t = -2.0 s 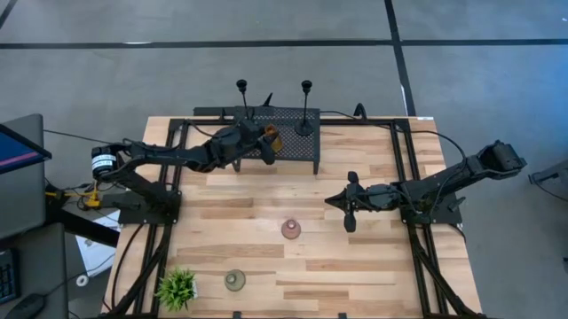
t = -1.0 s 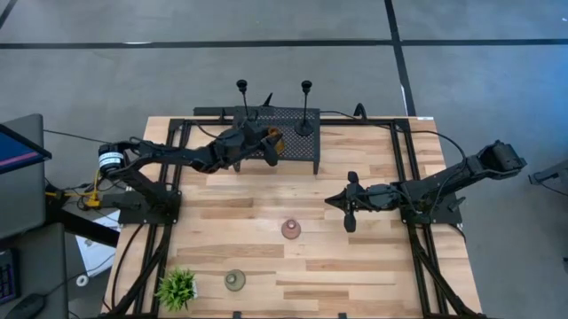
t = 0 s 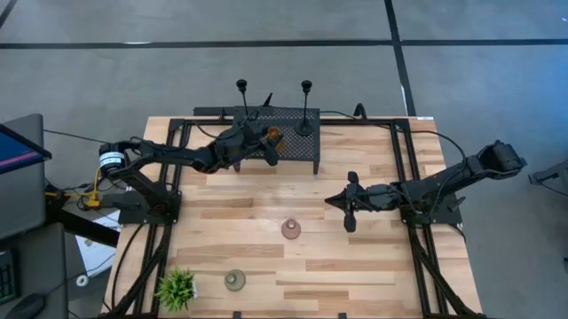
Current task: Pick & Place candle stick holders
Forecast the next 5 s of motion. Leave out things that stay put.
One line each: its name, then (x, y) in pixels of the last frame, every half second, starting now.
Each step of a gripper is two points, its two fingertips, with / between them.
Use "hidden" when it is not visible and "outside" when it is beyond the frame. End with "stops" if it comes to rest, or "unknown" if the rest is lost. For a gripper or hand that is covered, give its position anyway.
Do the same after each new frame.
amber glass candle holder: (275, 140) (275, 140) (275, 140) (275, 140) (274, 139) (275, 134) (276, 127) stops
robot's left gripper: (275, 126)/(283, 135) (272, 120)/(282, 132) (281, 149)/(283, 161) (276, 162)/(276, 162) (272, 149)/(272, 149) (275, 141)/(275, 141) (276, 134)/(276, 134) (275, 131)/(275, 132) (278, 149)/(278, 149) (255, 177)/(255, 177) (245, 201)/(245, 201)

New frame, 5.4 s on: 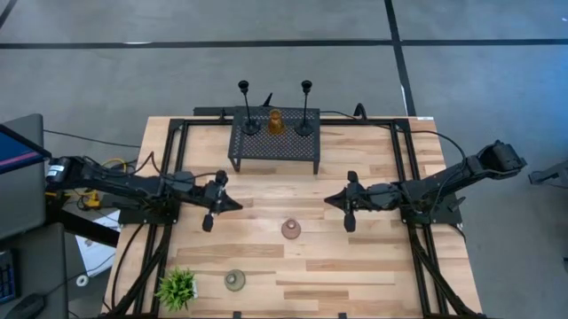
pink glass candle holder: (291, 229) (291, 229) (291, 229) (291, 229) (291, 229) (291, 229) (291, 228) (291, 228) (291, 228) (293, 211) (295, 188)
robot's right gripper: (324, 200)/(324, 200) (324, 200)/(324, 200) (324, 214)/(324, 214) (305, 223)/(305, 223) (298, 233)/(298, 220) (287, 235)/(289, 217) (287, 231)/(288, 217) (287, 228)/(288, 220) (287, 227)/(288, 220) (285, 221)/(286, 214) (292, 186)/(293, 179)

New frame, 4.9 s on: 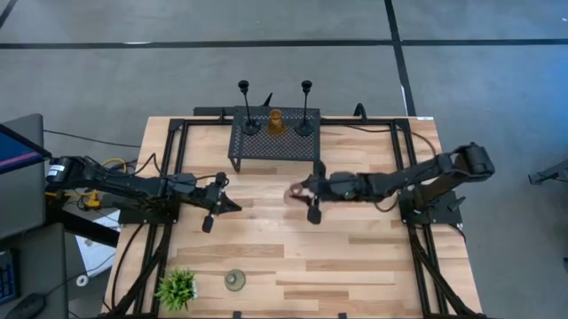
pink glass candle holder: (295, 194) (296, 162) (297, 144) stops
robot's left gripper: (241, 209)/(241, 209) (241, 209)/(241, 209) (241, 209)/(241, 209) (241, 209)/(241, 209) (241, 209)/(241, 209) (241, 209)/(241, 209) (241, 209)/(241, 209) (241, 209)/(241, 209) (241, 209)/(241, 209) (241, 209)/(241, 209) (232, 229)/(232, 229)
robot's right gripper: (290, 195)/(291, 188) (292, 149)/(295, 143) (292, 142)/(295, 136) (295, 138)/(300, 133) (295, 140)/(300, 134) (296, 134)/(305, 123) (318, 154)/(323, 143) (322, 200)/(322, 199) (326, 211)/(326, 211) (333, 212)/(333, 211) (335, 214)/(335, 214)

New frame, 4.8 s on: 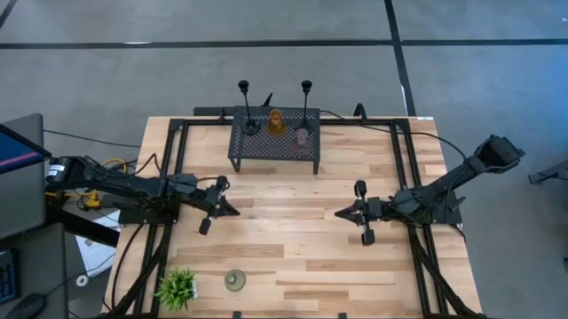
green glass candle holder: (234, 280) (234, 280) (234, 280) (234, 280) (234, 280) (235, 280) (248, 273) (273, 254) (285, 240) stops
robot's left gripper: (240, 213)/(239, 214) (221, 241)/(221, 242) (217, 254)/(217, 254) (225, 263)/(225, 263) (221, 282)/(221, 282) (224, 294)/(224, 294) (241, 295)/(241, 295) (269, 254)/(269, 254) (278, 237)/(278, 237) (277, 239)/(277, 239) (273, 247)/(273, 247)
robot's right gripper: (335, 215)/(335, 214) (334, 212)/(334, 212) (334, 211)/(334, 211) (334, 210)/(334, 210) (335, 209)/(335, 209) (335, 209)/(335, 209) (335, 209)/(335, 209) (335, 209)/(335, 209) (336, 211)/(336, 211) (319, 232)/(319, 232) (296, 251)/(296, 251)

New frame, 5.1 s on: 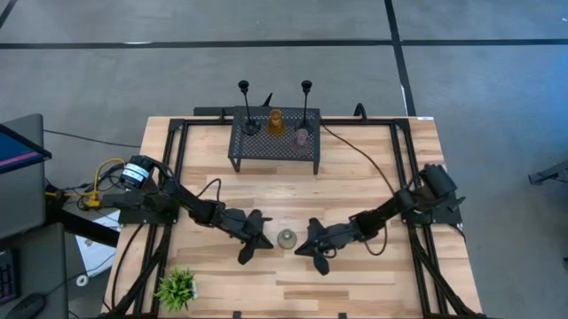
green glass candle holder: (287, 238) (282, 227) (278, 215) (276, 211) stops
robot's left gripper: (273, 247)/(273, 248) (268, 247)/(268, 247) (267, 250)/(267, 250) (264, 242)/(264, 242) (257, 225)/(257, 225) (260, 215)/(260, 215) stops
robot's right gripper: (295, 252)/(295, 252) (281, 243)/(281, 243) (273, 219)/(273, 219) (279, 232)/(279, 232) (292, 224)/(292, 224) (310, 212)/(310, 212) (318, 211)/(318, 211) (330, 209)/(330, 209) (334, 211)/(334, 211) (334, 210)/(334, 210) (343, 200)/(343, 200)

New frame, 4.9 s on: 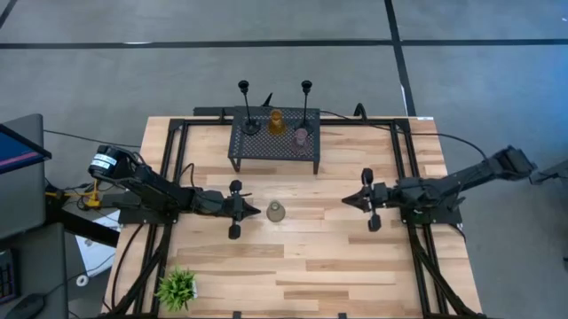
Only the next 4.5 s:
robot's left gripper: (260, 211)/(260, 211) (260, 209)/(260, 209) (260, 199)/(261, 208) (261, 198)/(262, 213) (261, 196)/(263, 212) (261, 195)/(264, 210) (272, 199)/(275, 214) (281, 194)/(284, 210) (286, 198)/(288, 213) (286, 197)/(289, 210)

